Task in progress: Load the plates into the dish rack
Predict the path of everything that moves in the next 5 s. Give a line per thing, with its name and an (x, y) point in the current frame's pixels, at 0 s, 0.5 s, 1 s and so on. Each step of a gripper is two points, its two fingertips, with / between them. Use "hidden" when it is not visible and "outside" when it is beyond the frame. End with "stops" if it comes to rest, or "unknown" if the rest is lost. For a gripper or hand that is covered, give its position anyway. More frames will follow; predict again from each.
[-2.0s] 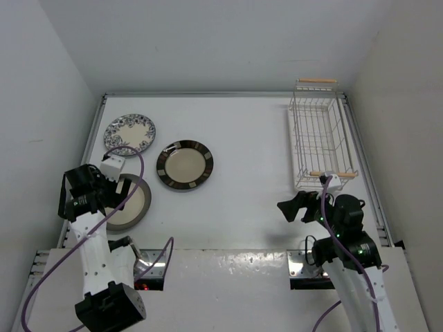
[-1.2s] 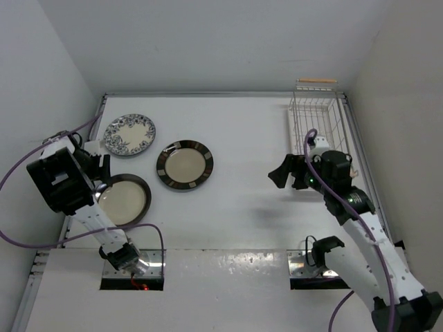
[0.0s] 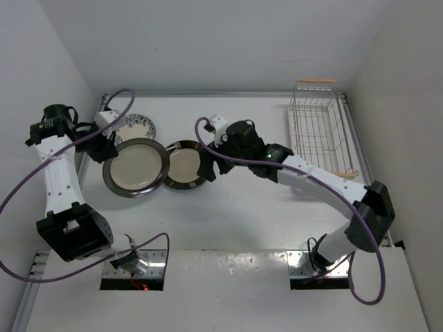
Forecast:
grey-rimmed cream plate: (136, 167) (171, 157) (201, 144) (273, 106) (333, 117) (333, 141) (335, 142) (337, 143) stops
plate with dark striped rim: (185, 165) (185, 165) (185, 165) (185, 165) (185, 165) (185, 165) (185, 165) (185, 165) (185, 165) (186, 167) (192, 180)
robot's left gripper: (118, 153)/(118, 153) (153, 140)/(153, 140) (156, 118)/(167, 127) (142, 112)/(157, 120) (143, 116)/(158, 123) (143, 121)/(157, 127) (142, 121)/(157, 128) (142, 129)/(156, 135) (148, 161)/(163, 167) (154, 171)/(167, 175) (172, 167)/(172, 167)
robot's right gripper: (199, 171)/(214, 158) (185, 150)/(193, 144) (214, 143)/(216, 142) (306, 85)/(308, 85) (350, 119)/(353, 119) (348, 139)/(350, 138) (354, 142)/(357, 142) (348, 146)/(353, 146) (342, 139)/(362, 139) (343, 121)/(370, 122) (290, 130)/(313, 126)

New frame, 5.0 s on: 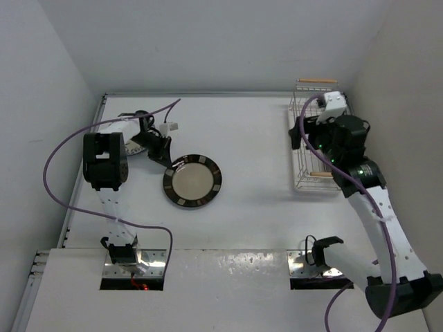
plate with dark striped rim: (192, 181) (196, 176) (191, 169) (225, 146) (290, 124) (333, 131) (325, 142) (321, 144) (323, 145) stops
robot's left gripper: (172, 167)/(172, 167) (187, 150)/(187, 150) (182, 143)/(182, 143) (148, 114)/(161, 121) (135, 127)/(150, 130) (134, 131)/(149, 134) (130, 135)/(145, 138) (130, 135)/(145, 138) (129, 135)/(144, 138) (124, 135)/(139, 138) (105, 142)/(121, 140)
robot's right gripper: (289, 130)/(313, 126) (218, 171)/(233, 165) (205, 176)/(205, 176) (240, 141)/(241, 141) (324, 96)/(325, 96) (348, 110)/(349, 110) (338, 129)/(338, 129) (336, 131)/(336, 131) (336, 134)/(337, 134) (328, 137)/(343, 136) (328, 116)/(356, 114)

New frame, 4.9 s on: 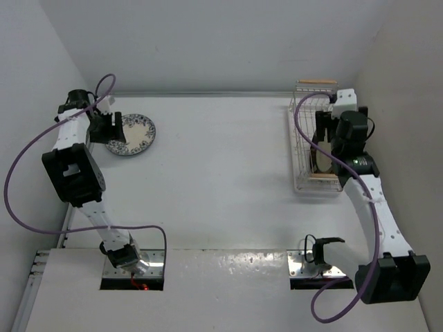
blue floral plate: (129, 135) (129, 135) (139, 137) (161, 159) (181, 187) (186, 197) (182, 197) (185, 194) (206, 177) (253, 128) (318, 96)
robot's left gripper: (108, 142)/(125, 141) (102, 148)/(116, 143) (115, 140)/(115, 140) (140, 151)/(140, 151) (165, 172)/(165, 172) (172, 176)/(172, 176) (171, 173)/(171, 173) (169, 161)/(174, 166) (156, 131)/(165, 137) (131, 129)/(143, 132) (131, 133)/(143, 135)
robot's right gripper: (326, 124)/(353, 122) (315, 118)/(343, 116) (293, 127)/(320, 122) (279, 136)/(304, 129) (247, 148)/(268, 141) (208, 183)/(223, 178) (205, 193)/(205, 193) (208, 190)/(208, 189) (228, 180)/(228, 180) (270, 136)/(270, 136) (338, 112)/(338, 112)

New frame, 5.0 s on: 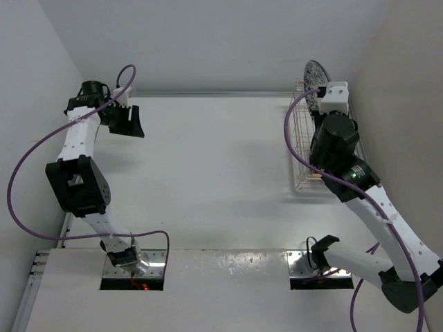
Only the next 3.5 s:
blue floral plate: (318, 94) (314, 126) (311, 144) (309, 147) stops
robot's left gripper: (131, 133)/(143, 135) (133, 137)/(144, 138) (133, 138)/(145, 139) (133, 138)/(145, 140) (133, 139)/(144, 140) (128, 150)/(142, 153) (113, 190)/(132, 200) (107, 202)/(126, 211)
robot's right gripper: (337, 111)/(337, 111) (332, 138)/(332, 138) (325, 155)/(325, 155) (321, 157)/(322, 157) (310, 141)/(336, 143) (308, 168)/(337, 164) (309, 198)/(333, 196) (310, 216)/(333, 217)

